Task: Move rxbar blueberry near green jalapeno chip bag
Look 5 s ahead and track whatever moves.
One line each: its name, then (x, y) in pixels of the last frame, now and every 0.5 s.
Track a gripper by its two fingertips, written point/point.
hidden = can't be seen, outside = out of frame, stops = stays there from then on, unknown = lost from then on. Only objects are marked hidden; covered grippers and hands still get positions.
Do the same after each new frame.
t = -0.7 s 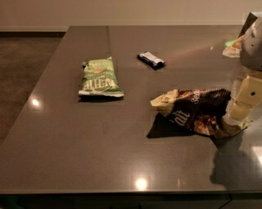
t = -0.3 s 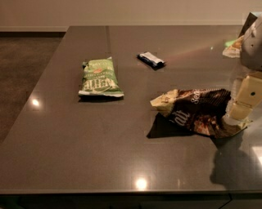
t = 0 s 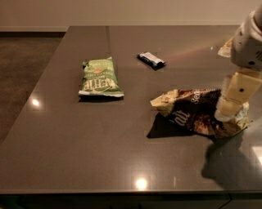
dark blue rxbar blueberry: (151, 60) (151, 60) (151, 60) (151, 60) (151, 60) (151, 60) (151, 60) (151, 60) (150, 61) (147, 61) (141, 63)
robot gripper: (221, 118)/(220, 53) (190, 101)/(200, 45) (172, 86)/(189, 39) (160, 76)/(181, 37) (152, 72)/(173, 40) (146, 71)/(169, 44) (142, 73)/(168, 51) (139, 73)/(165, 53) (141, 70)/(159, 57) (143, 67)/(151, 59) (139, 66)/(146, 59)

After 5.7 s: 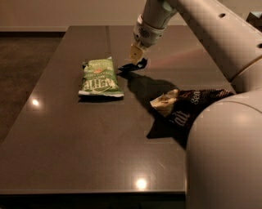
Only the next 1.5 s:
dark blue rxbar blueberry: (134, 65) (122, 77) (117, 82) (117, 83)
green jalapeno chip bag: (100, 78) (88, 84) (84, 86) (84, 86)
robot gripper: (134, 64)/(139, 58) (121, 75)/(127, 69) (117, 79)/(123, 72) (116, 80)/(123, 72)

